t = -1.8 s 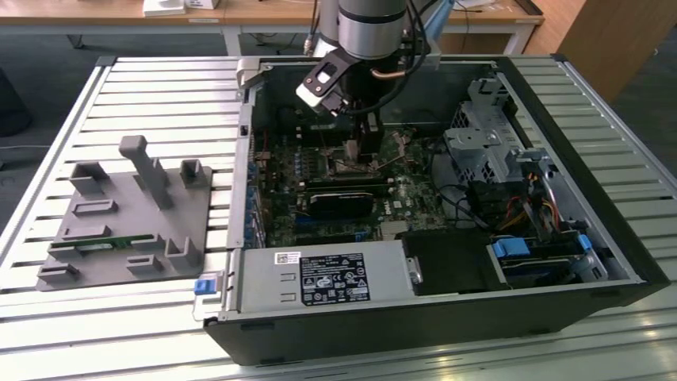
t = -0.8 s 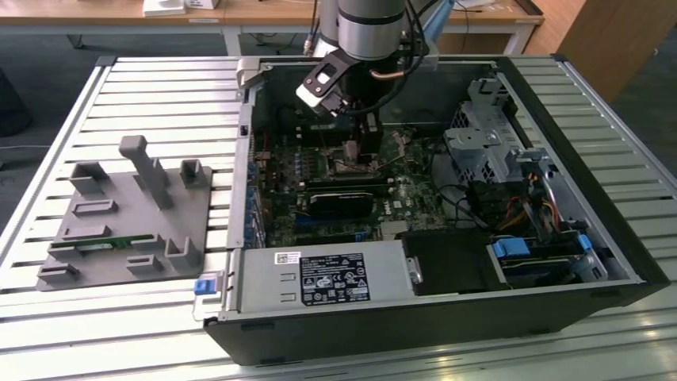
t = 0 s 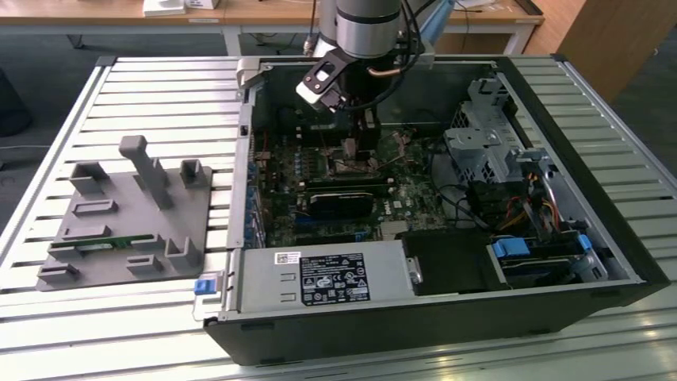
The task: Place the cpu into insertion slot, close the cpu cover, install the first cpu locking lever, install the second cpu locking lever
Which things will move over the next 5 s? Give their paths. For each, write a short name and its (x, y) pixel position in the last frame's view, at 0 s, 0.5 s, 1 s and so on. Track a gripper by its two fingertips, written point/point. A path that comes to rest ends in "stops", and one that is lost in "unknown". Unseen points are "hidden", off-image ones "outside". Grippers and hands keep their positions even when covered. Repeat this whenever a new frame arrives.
gripper: (361, 168)/(356, 150) (359, 171)/(355, 152) (359, 172)/(355, 154) (357, 175)/(353, 156) (357, 176)/(353, 158) (356, 175)/(352, 156) (355, 175)/(351, 157) stops

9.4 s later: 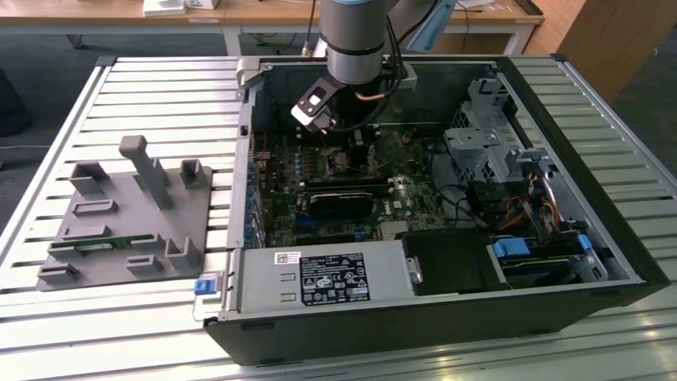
gripper: (352, 180)/(348, 160) (352, 180)/(348, 159) (352, 180)/(348, 159) (352, 178)/(348, 157) (352, 176)/(348, 155) (352, 172)/(349, 157) (351, 169)/(350, 161) stops

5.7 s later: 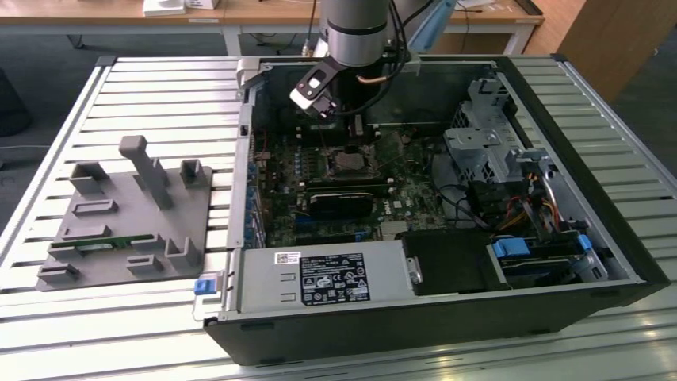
gripper: (351, 161)/(351, 161) (351, 158)/(351, 158) (351, 158)/(351, 158) (352, 158)/(352, 158) (352, 156)/(352, 156) (352, 155)/(352, 155) (352, 155)/(352, 154) (352, 150)/(352, 150) stops

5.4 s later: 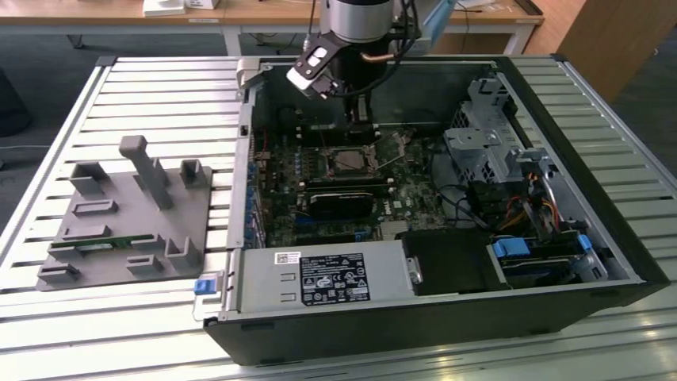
gripper: (354, 151)/(354, 150) (362, 150)/(362, 150) (366, 150)/(366, 150) (366, 151)/(366, 150) (367, 151)/(367, 150) (367, 151)/(367, 151) (370, 151)/(369, 151) (371, 152)/(371, 151) stops

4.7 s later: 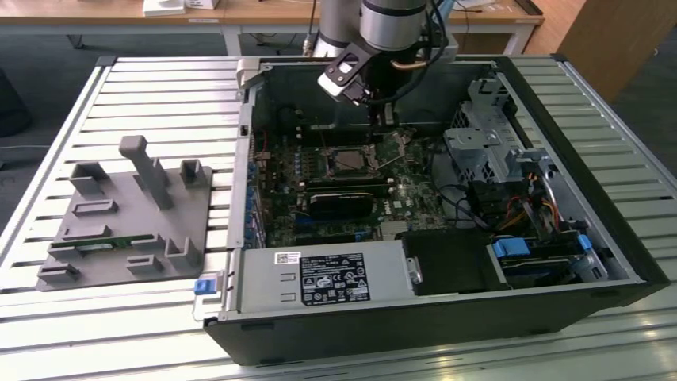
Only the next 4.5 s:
gripper: (374, 151)/(374, 150) (378, 151)/(378, 151) (381, 151)/(381, 151) (384, 151)/(384, 150) (386, 151)/(386, 150) (388, 151)/(388, 150) (390, 151)/(390, 150) stops

